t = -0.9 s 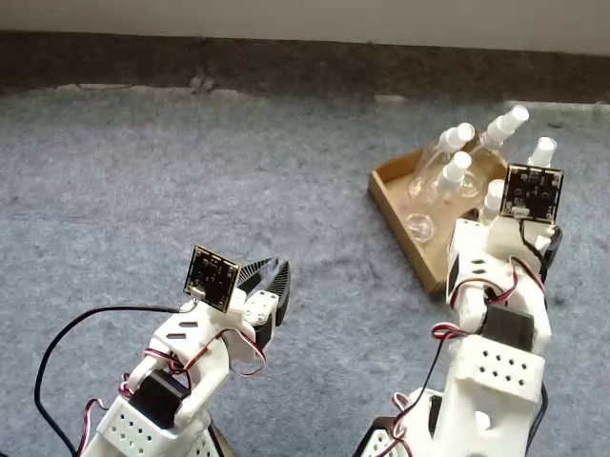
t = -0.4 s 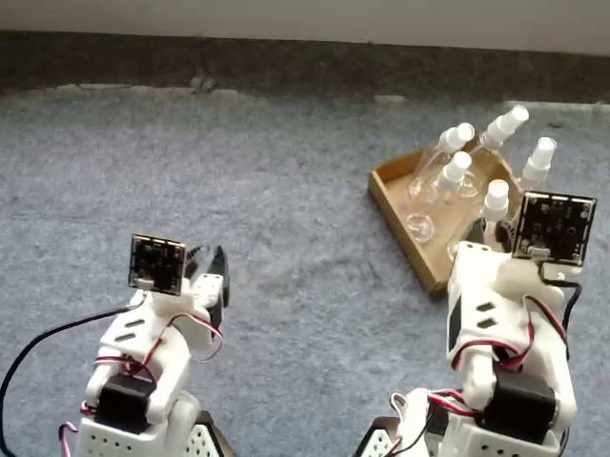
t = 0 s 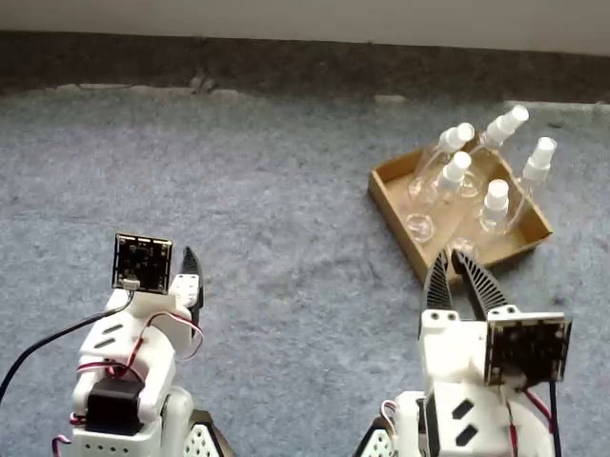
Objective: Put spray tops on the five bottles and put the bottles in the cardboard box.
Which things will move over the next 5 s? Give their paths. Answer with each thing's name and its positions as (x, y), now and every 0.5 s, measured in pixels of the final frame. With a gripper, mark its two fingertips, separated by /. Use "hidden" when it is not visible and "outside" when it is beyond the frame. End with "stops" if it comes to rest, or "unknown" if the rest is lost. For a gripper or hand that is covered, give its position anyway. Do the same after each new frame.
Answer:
left gripper: (172, 248)/(187, 247) (155, 288)/(168, 289) (160, 318)/(173, 318) (169, 327)/(180, 329) (175, 335)/(187, 338) stops
right gripper: (443, 249)/(455, 249) (415, 263)/(425, 264) (393, 308)/(403, 307) (393, 317)/(403, 316) (393, 324)/(403, 324) stops

